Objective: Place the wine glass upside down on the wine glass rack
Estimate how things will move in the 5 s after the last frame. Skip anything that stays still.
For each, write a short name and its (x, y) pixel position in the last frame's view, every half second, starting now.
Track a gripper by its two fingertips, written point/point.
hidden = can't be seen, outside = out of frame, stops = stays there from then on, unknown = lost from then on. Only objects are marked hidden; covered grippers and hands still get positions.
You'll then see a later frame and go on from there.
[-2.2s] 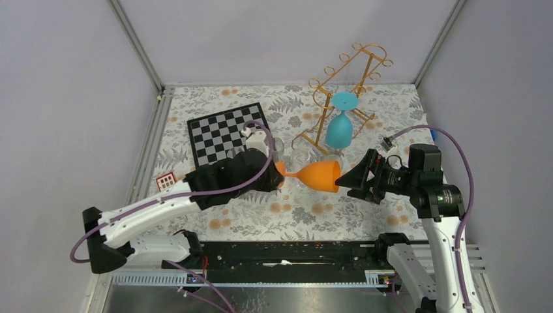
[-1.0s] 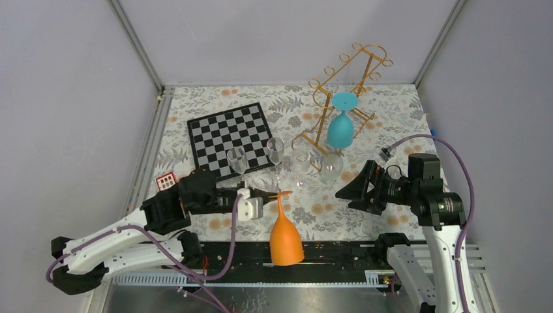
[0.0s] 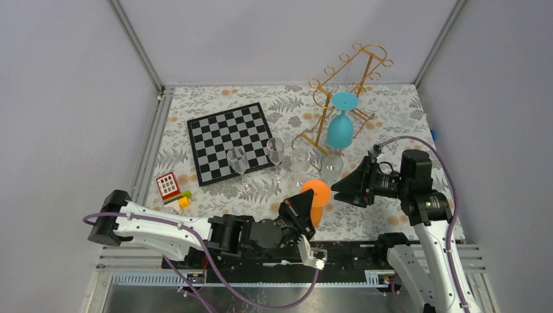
orange wine glass: (314, 205) (316, 199) (315, 196) (317, 200) (319, 201) (320, 199) (322, 198) (334, 199) (351, 201) (362, 195) (361, 173)
robot's left gripper: (313, 193)/(313, 193) (316, 186)/(316, 187) (311, 183)/(311, 184) (316, 189)/(316, 189) (319, 191)/(319, 191) (321, 189)/(320, 189) (321, 173)/(316, 193) (288, 163)/(300, 190) (268, 183)/(288, 208) (284, 182)/(311, 191) (266, 166)/(291, 159)
robot's right gripper: (331, 187)/(334, 195) (331, 183)/(333, 195) (332, 179)/(332, 189) (331, 177)/(331, 185) (329, 183)/(329, 186) (328, 188)/(328, 188) (327, 185)/(327, 185) (332, 174)/(332, 174) (343, 183)/(343, 183) (354, 186)/(354, 186) (361, 162)/(361, 162)

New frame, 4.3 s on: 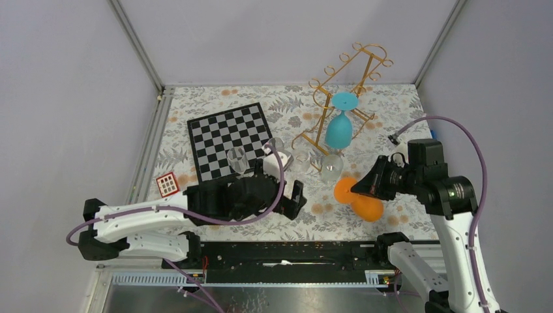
orange wine glass: (362, 202) (361, 180) (361, 157) (369, 136) (376, 120) (372, 116) (367, 109) (365, 108) (363, 111) stops
robot's left gripper: (281, 185)/(306, 200) (272, 169)/(296, 164) (261, 157)/(286, 150) (254, 149)/(279, 145) (250, 148)/(276, 144) (249, 151)/(275, 147) (249, 155)/(274, 149) stops
robot's right gripper: (352, 188)/(352, 188) (358, 172)/(358, 172) (360, 139)/(360, 139) (367, 113)/(367, 113) (379, 95)/(379, 95) (377, 90)/(377, 90) (375, 85)/(375, 85) (374, 88)/(374, 88) stops

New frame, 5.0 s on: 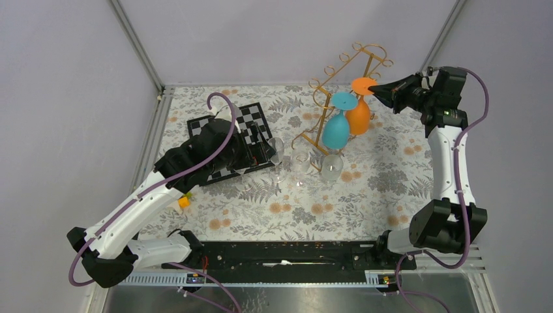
robot's left gripper: (250, 158)/(274, 152) (249, 158)/(274, 152) (248, 159)/(273, 153) (247, 158)/(272, 153) (244, 158)/(269, 153) (242, 160)/(267, 155) (242, 171)/(268, 170) (237, 160)/(264, 167) (238, 154)/(258, 162) (242, 156)/(254, 161) (241, 161)/(250, 165)
robot's right gripper: (369, 89)/(369, 89) (365, 89)/(365, 89) (365, 86)/(366, 96) (364, 88)/(367, 105) (365, 88)/(370, 108) (367, 106)/(376, 124) (360, 145)/(372, 160) (356, 167)/(370, 181) (354, 175)/(369, 188) stops

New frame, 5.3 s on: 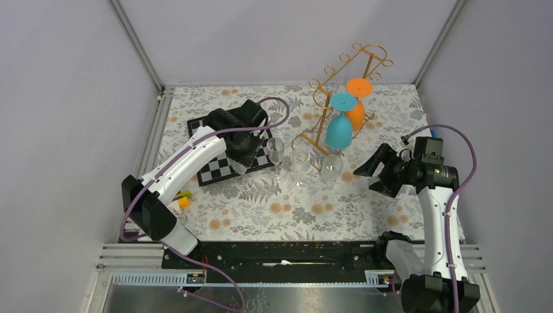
clear champagne flute: (240, 167) (237, 168) (237, 162) (239, 153) (243, 147) (266, 145) (272, 145) (275, 150) (276, 150) (277, 149) (284, 146)
robot's left gripper: (242, 163)/(248, 166) (243, 165)/(244, 166) (244, 162)/(245, 163) (239, 149)/(241, 150) (237, 146)/(238, 146) (255, 142)/(256, 142) (261, 140)/(262, 140) (265, 145)/(266, 144) (266, 144)/(267, 144) (263, 143)/(270, 140) (249, 150)/(263, 148)
robot's right gripper: (355, 172)/(369, 186) (355, 172)/(369, 186) (355, 172)/(369, 185) (356, 167)/(371, 180) (360, 147)/(374, 160) (349, 145)/(362, 157) (331, 151)/(341, 159) (320, 152)/(326, 156) (318, 157)/(320, 158) (319, 161)/(319, 161) (331, 155)/(331, 155)

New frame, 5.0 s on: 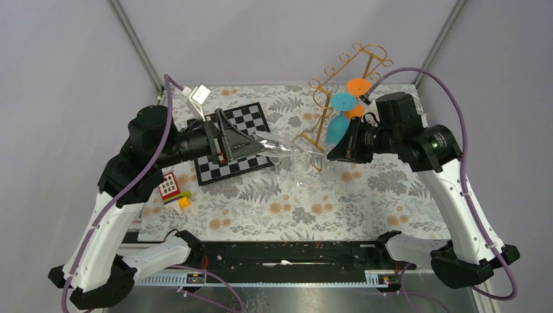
clear champagne flute: (283, 147) (301, 144) (307, 179) (308, 207) (299, 205) (282, 203) (274, 195) (272, 183) (272, 178) (270, 173) (264, 164)
robot's left gripper: (251, 149)/(265, 147) (222, 154)/(245, 155) (220, 154)/(244, 155) (247, 164)/(265, 160) (270, 176)/(280, 164) (258, 164)/(270, 154) (247, 167)/(260, 159) (256, 167)/(265, 159) (264, 161)/(269, 157) (268, 158)/(269, 157) (267, 156)/(267, 156)
robot's right gripper: (329, 156)/(329, 156) (356, 145)/(356, 145) (356, 149)/(356, 149) (337, 165)/(337, 165) (325, 166)/(325, 166) (303, 158)/(303, 158) (281, 156)/(281, 156) (274, 155)/(274, 155) (273, 156)/(273, 156) (272, 157)/(272, 157) (271, 165)/(273, 145)

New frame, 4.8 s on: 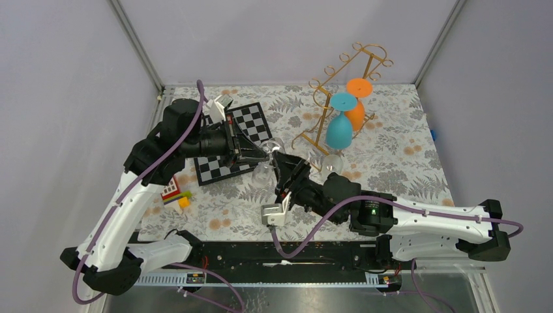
clear champagne flute: (266, 169) (262, 157) (258, 144) (253, 131) (261, 115) (277, 106) (291, 103) (298, 99) (303, 97) (308, 96) (310, 101)
robot's left gripper: (268, 157)/(269, 157) (257, 151)/(258, 151) (247, 140)/(248, 140) (255, 129)/(256, 128) (273, 110)/(273, 110) (285, 90)/(285, 89) (294, 81)/(294, 80) (298, 78)/(298, 78) (301, 72)/(302, 72) (307, 73)/(307, 72) (310, 76)/(310, 75)
robot's right gripper: (272, 160)/(272, 152) (276, 168)/(283, 143) (295, 176)/(315, 152) (328, 177)/(348, 166) (327, 184)/(349, 172) (314, 191)/(337, 175) (299, 205)/(319, 191) (294, 206)/(314, 195) (297, 206)/(316, 196) stops

